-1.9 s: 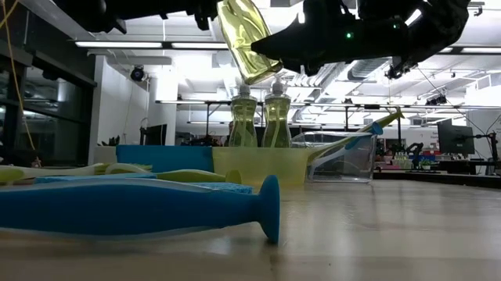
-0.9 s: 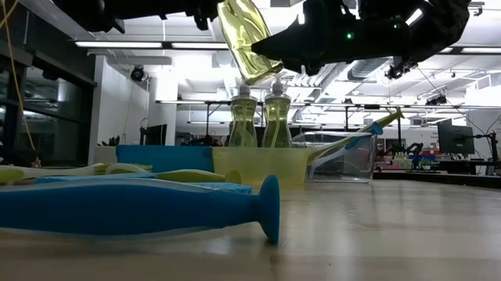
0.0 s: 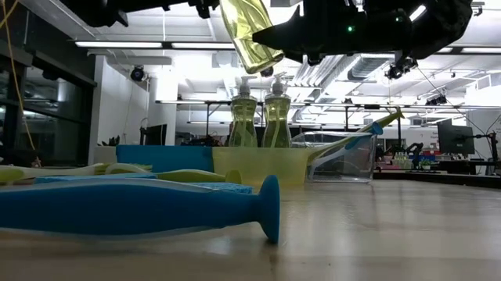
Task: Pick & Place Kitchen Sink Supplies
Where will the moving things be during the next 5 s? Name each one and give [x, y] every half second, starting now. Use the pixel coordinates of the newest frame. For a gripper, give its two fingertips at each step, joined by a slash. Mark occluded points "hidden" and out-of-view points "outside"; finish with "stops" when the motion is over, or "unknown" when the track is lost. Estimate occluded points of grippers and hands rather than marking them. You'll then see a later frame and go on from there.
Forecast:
yellow soap pump bottle: [247, 21] [247, 24] [247, 27] [234, 58] [237, 91] [242, 116] [241, 123] stops
robot's left gripper: outside outside outside [239, 35]/[249, 30] [243, 75]/[253, 72] [250, 99]/[261, 97] [248, 109]/[259, 108] [247, 107]/[268, 103] [248, 105]/[268, 103] [234, 94]/[252, 94] [190, 95]/[198, 96]
robot's right gripper: [253, 38]/[260, 46] [253, 45]/[261, 52] [257, 39]/[267, 50] [285, 49]/[299, 53] [302, 75]/[316, 76] [306, 83]/[320, 86] [307, 87]/[320, 90] [307, 87]/[320, 90] [311, 93]/[323, 96] stops

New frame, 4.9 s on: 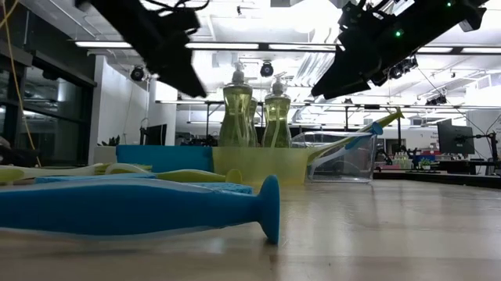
blue sponge: [95, 182] [95, 182] [95, 182] [95, 182] [95, 182] [95, 182] [89, 181] [98, 170] [130, 148] [167, 123] [182, 129]
robot's left gripper: [198, 95]/[208, 95] [139, 131]/[133, 126] [120, 152]/[131, 145] [100, 176]/[122, 174] [108, 175]/[122, 173] [108, 175]/[117, 174] [108, 176]/[109, 175] [116, 161]/[116, 161] [144, 103]/[144, 103] [175, 95]/[175, 95] [188, 104]/[188, 104]

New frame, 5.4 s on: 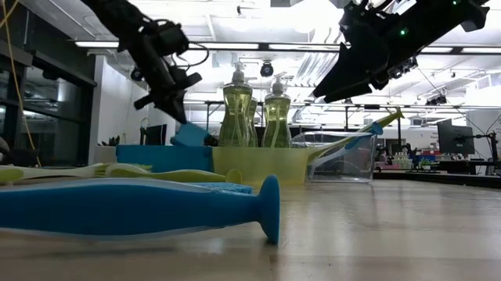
robot's left gripper: [184, 123]/[184, 123] [188, 136]/[188, 136] [190, 140]/[191, 139] [185, 141]/[198, 136] [178, 132]/[191, 127] [169, 98]/[181, 94] [149, 96]/[158, 84] [140, 85]/[145, 71] [138, 81]/[143, 66] [138, 80]/[143, 66] [136, 72]/[141, 56]
robot's right gripper: [314, 96]/[325, 101] [313, 95]/[325, 101] [315, 97]/[326, 102] [315, 97]/[326, 103] [316, 99]/[327, 104] [309, 82]/[317, 93] [259, 72]/[270, 83] [170, 130]/[196, 130] [164, 181]/[195, 175] [174, 192]/[198, 185] [184, 190]/[193, 187]

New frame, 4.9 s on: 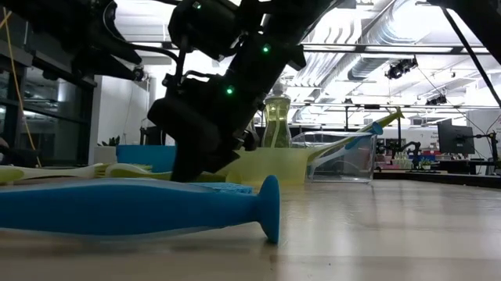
green and white dish brush: [174, 176] [179, 165] [219, 106] [273, 37] [332, 16] [362, 55] [345, 87] [346, 98] [341, 111] [344, 117] [346, 123]
robot's left gripper: [137, 74]/[142, 60] [134, 71]/[138, 56] [131, 59]/[134, 42] [153, 38]/[153, 20] [171, 49]/[172, 32] [171, 49]/[172, 32] [171, 50]/[171, 33] [169, 53]/[169, 38] [169, 48]/[169, 34] [167, 37]/[163, 21] [147, 31]/[135, 11]
robot's right gripper: [181, 192]/[195, 188] [194, 174]/[199, 172] [235, 117]/[238, 115] [274, 42]/[277, 39] [336, 16]/[339, 14] [369, 62]/[373, 61] [351, 91]/[354, 90] [353, 102]/[356, 102] [349, 111]/[352, 111] [355, 126]/[357, 126] [354, 127]/[357, 127]

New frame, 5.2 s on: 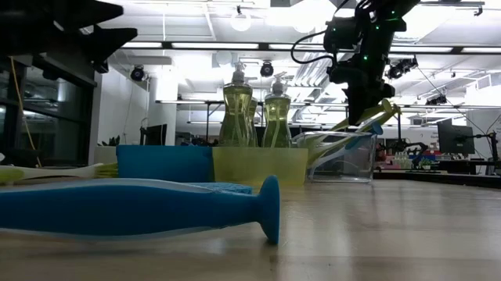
green and white dish brush: [347, 126] [344, 134] [341, 143] stops
robot's left gripper: [137, 28]/[123, 8] [129, 26]/[115, 4] [129, 27]/[115, 6] [129, 28]/[115, 7] [127, 70]/[129, 53] [97, 109]/[109, 97] [67, 138]/[85, 135] [50, 162]/[67, 164] [22, 184]/[39, 187] [20, 188]/[29, 189] [18, 188]/[22, 189]
robot's right gripper: [353, 126]/[356, 127] [351, 125]/[356, 126] [340, 88]/[349, 92] [339, 58]/[342, 69] [339, 47]/[342, 57] [336, 48]/[342, 53] [336, 48]/[341, 52] [337, 48]/[341, 53] stops

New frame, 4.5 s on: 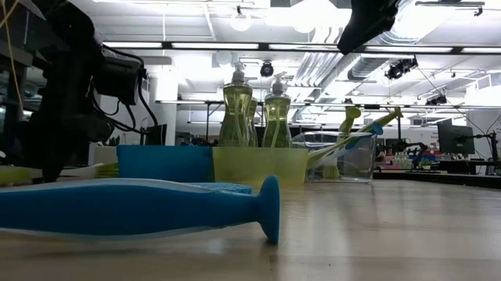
green and white dish brush: [50, 173] [52, 173] [48, 172] [40, 168] [71, 136] [149, 75] [203, 54] [249, 37] [263, 36] [267, 40] [266, 42]
robot's left gripper: [20, 188]/[29, 189] [18, 188]/[22, 189] [22, 184]/[26, 185] [4, 179]/[8, 179] [25, 154]/[26, 152] [168, 76]/[168, 72] [231, 48]/[231, 46] [262, 19]/[261, 15] [275, 19]/[275, 16] [282, 22]/[281, 18] [280, 27]/[280, 23]
robot's right gripper: [340, 50]/[344, 54] [340, 51]/[344, 54] [341, 51]/[344, 55] [341, 51]/[345, 55] [342, 52]/[346, 56] [357, 88]/[359, 88] [322, 38]/[322, 47] outside/[317, 16] outside outside outside

